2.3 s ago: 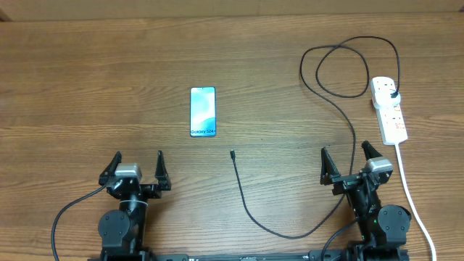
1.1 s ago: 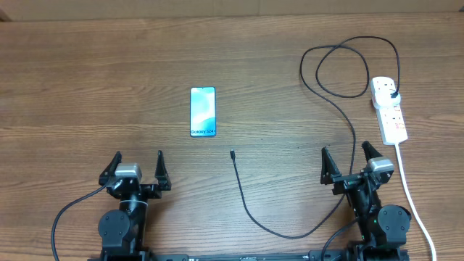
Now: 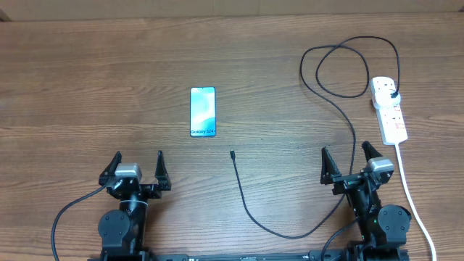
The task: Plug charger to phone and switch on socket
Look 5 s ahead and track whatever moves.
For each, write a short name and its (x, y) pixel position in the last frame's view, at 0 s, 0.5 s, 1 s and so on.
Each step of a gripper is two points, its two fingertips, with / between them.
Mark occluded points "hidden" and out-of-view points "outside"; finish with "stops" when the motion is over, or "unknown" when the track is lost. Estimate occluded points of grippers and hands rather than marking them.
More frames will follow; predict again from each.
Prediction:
robot's left gripper: (120, 154)/(159, 153) (120, 154)/(159, 153) (120, 154)/(159, 153) (120, 154)/(159, 153) (120, 154)/(159, 153) (120, 154)/(159, 153) (122, 151)/(160, 150) (116, 151)/(157, 150) (135, 119)/(172, 115) (188, 119)/(209, 110) (205, 104)/(237, 96)

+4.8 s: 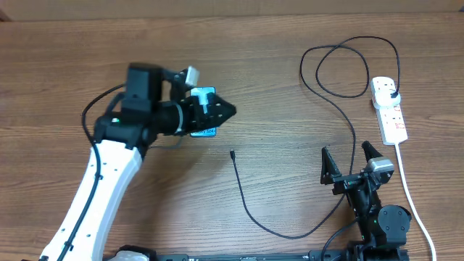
blue-screen Galaxy smartphone: (203, 112) (203, 112) (203, 112) (203, 112) (203, 112) (203, 112) (203, 112) (203, 112) (204, 112) (207, 111) (213, 109)
robot's left gripper: (208, 116)/(234, 108) (188, 102)/(223, 91) (181, 111)/(215, 102) (185, 113)/(217, 110) (185, 111)/(217, 110) (188, 110)/(219, 109) (189, 111)/(220, 109) (188, 112)/(219, 111) (190, 112)/(218, 111) (193, 112)/(215, 111) (200, 111)/(223, 110)

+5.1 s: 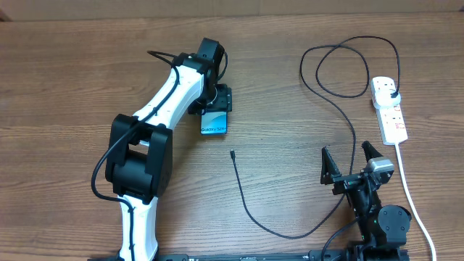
blue-screen Galaxy smartphone: (214, 109) (231, 113) (249, 118) (262, 118) (264, 112) (258, 106) stops
robot's left gripper: (203, 110)/(226, 108) (221, 121)/(243, 116) (240, 124)/(260, 115) (258, 123)/(272, 109) (258, 116)/(271, 99) (251, 111)/(262, 92) stops
robot's right gripper: (326, 149)/(363, 142) (326, 149)/(363, 142) (326, 149)/(363, 142) (326, 149)/(363, 142) (326, 149)/(363, 142) (326, 149)/(363, 142) (316, 154)/(334, 150) (307, 163)/(306, 167) (302, 170)/(304, 168) (306, 163)/(316, 166) (331, 149)/(355, 162)

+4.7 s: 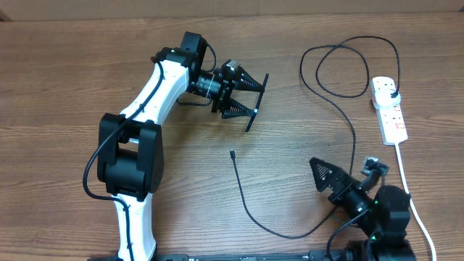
robot's right gripper: (312, 161)/(329, 170) (334, 144)/(358, 156) (318, 151)/(335, 132) (315, 128)/(329, 134) (311, 125)/(332, 142) (272, 133)/(305, 147) (258, 121)/(293, 134) (245, 120)/(283, 130) (242, 113)/(278, 123) (241, 107)/(268, 114) (244, 109)/(264, 113)

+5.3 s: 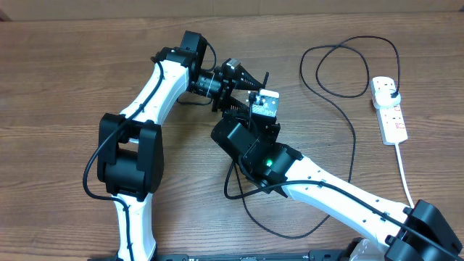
blue-screen Galaxy smartphone: (258, 102) (258, 101) (256, 101) (263, 102) (279, 102) (286, 120) (274, 117) (263, 113) (248, 116) (227, 130) (223, 130)
robot's left gripper: (253, 108)/(263, 88) (253, 108)/(263, 88) (251, 111)/(264, 84) (235, 102)/(242, 74) (210, 107)/(213, 87) (192, 118)/(205, 122) (160, 169)/(196, 207) (169, 138)/(194, 135) (195, 145)/(195, 120) (216, 149)/(212, 119) (220, 139)/(217, 124)
robot's right gripper: (247, 109)/(262, 112) (253, 109)/(260, 110) (255, 110)/(256, 111) (257, 115)/(258, 115) (283, 111)/(283, 111) (289, 127)/(289, 127) (275, 126)/(275, 126) (270, 122)/(270, 122) (257, 113)/(257, 113) (232, 131)/(232, 131) (227, 137)/(227, 137)

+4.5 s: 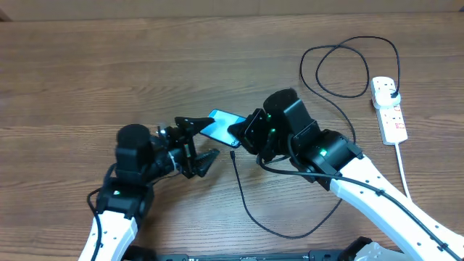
blue-screen Galaxy smartphone: (227, 130) (223, 130) (218, 130) (217, 130) (213, 133) (209, 148) (194, 146) (186, 142) (179, 140) (173, 139) (170, 138)
robot's left gripper: (216, 149)/(212, 119) (220, 139)/(217, 124) (219, 128)/(218, 125) (219, 128)/(217, 123) (218, 126)/(218, 125) (209, 149)/(209, 148) (191, 143)/(191, 143) (194, 143)/(194, 142) (175, 135)/(175, 134) (176, 136)/(176, 135) (170, 134)/(170, 133)
robot's right gripper: (232, 131)/(232, 131) (227, 137)/(227, 137) (226, 133)/(226, 133) (225, 133)/(225, 133) (223, 133)/(225, 137) (241, 148)/(253, 165) (257, 132)/(289, 143) (238, 155)/(263, 155) (225, 166)/(248, 163) (227, 160)/(246, 159) (227, 166)/(243, 166)

